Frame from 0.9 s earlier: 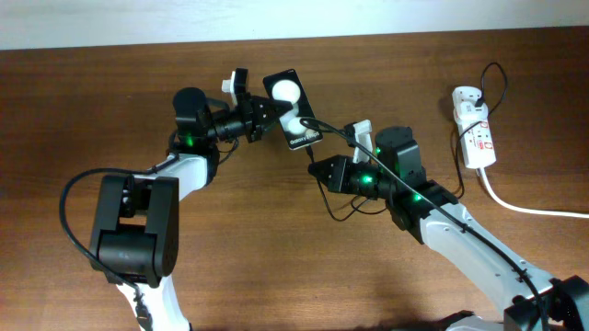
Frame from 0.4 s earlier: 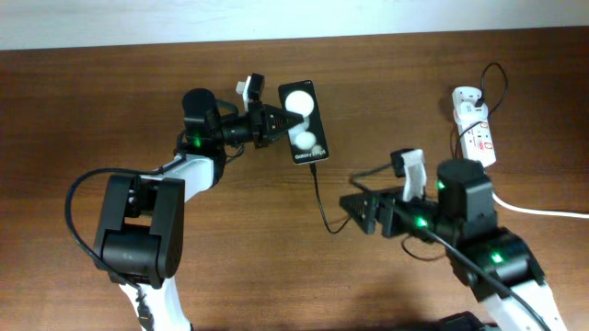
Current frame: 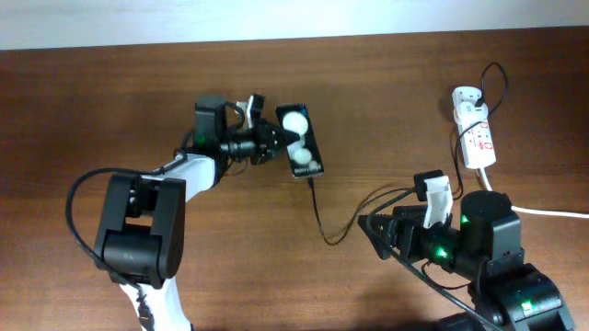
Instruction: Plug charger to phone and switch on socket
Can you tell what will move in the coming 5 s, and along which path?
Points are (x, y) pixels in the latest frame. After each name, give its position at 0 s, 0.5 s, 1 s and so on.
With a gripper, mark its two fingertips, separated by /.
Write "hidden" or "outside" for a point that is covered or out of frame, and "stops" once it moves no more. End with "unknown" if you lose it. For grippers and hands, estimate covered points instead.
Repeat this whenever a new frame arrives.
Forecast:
black smartphone: (300, 141) (293, 164) stops
robot's left gripper: (299, 137)/(299, 137) (289, 161)/(293, 159) (259, 169)/(288, 154) (249, 124)/(291, 134) (247, 124)/(290, 135) (248, 123)/(290, 134) (248, 121)/(290, 132) (248, 121)/(290, 132) (247, 127)/(289, 137) (246, 134)/(288, 142) (245, 137)/(288, 144)
robot's right gripper: (361, 219)/(393, 210) (356, 216)/(389, 210) (362, 208)/(400, 203) (498, 113)/(509, 120) (501, 122)/(501, 122) (487, 116)/(487, 116) (483, 120)/(483, 120) (479, 124)/(479, 124) (561, 108)/(561, 108) (375, 148)/(401, 138) (355, 159)/(402, 137)

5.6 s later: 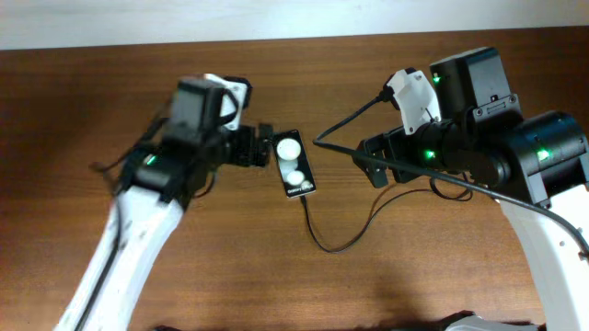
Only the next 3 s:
robot's left gripper: (228, 130)/(274, 137) (129, 203)/(180, 195) (132, 201)/(181, 199) (152, 211)/(195, 207) stops
robot's right gripper: (355, 159)/(402, 137) (355, 159)/(403, 138) (355, 159)/(403, 137) (355, 159)/(402, 138) (355, 159)/(403, 137) (346, 126)/(395, 103) (369, 192)/(414, 170)

